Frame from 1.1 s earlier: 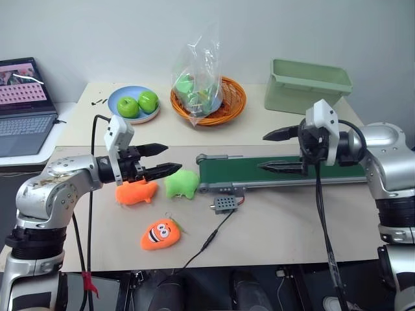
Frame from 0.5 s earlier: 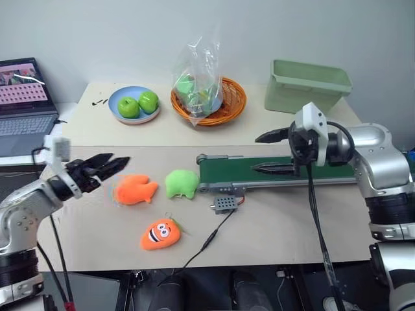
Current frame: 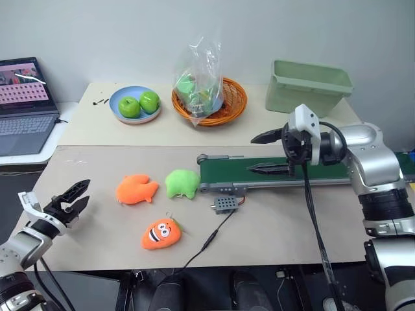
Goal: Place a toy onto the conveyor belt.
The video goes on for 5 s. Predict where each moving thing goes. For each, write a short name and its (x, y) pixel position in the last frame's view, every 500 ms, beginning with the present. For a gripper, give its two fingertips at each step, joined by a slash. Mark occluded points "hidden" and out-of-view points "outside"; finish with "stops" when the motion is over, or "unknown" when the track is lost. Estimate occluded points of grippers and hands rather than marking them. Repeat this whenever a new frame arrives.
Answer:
orange plush fish: (137, 189) (137, 189) (137, 189) (140, 175) (147, 121) (193, 141) (217, 164) (231, 165) (249, 164) (285, 162) (318, 161)
left gripper: (90, 179)/(89, 196) (115, 185)/(116, 200) (131, 178)/(124, 198) (138, 175)/(134, 180) (145, 123)/(144, 129) (189, 139)/(187, 143) (216, 161)/(213, 165) (217, 156)/(209, 170) (212, 147)/(205, 170) (188, 141)/(199, 163) (183, 139)/(198, 160)
right gripper: (250, 142)/(246, 168) (255, 139)/(250, 166) (261, 138)/(255, 165) (261, 138)/(255, 165) (259, 136)/(253, 163) (257, 131)/(251, 159) stops

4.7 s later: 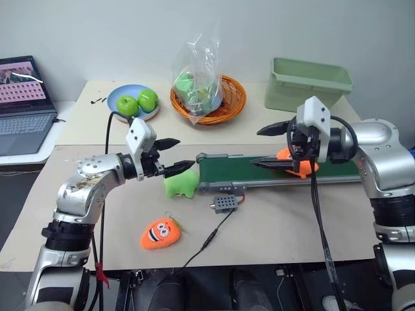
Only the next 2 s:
orange plush fish: (298, 162) (331, 161) hidden hidden (407, 155)
left gripper: (180, 141)/(195, 161) (184, 138)/(200, 159) (187, 135)/(203, 155) (184, 130)/(201, 147) (177, 122)/(195, 138)

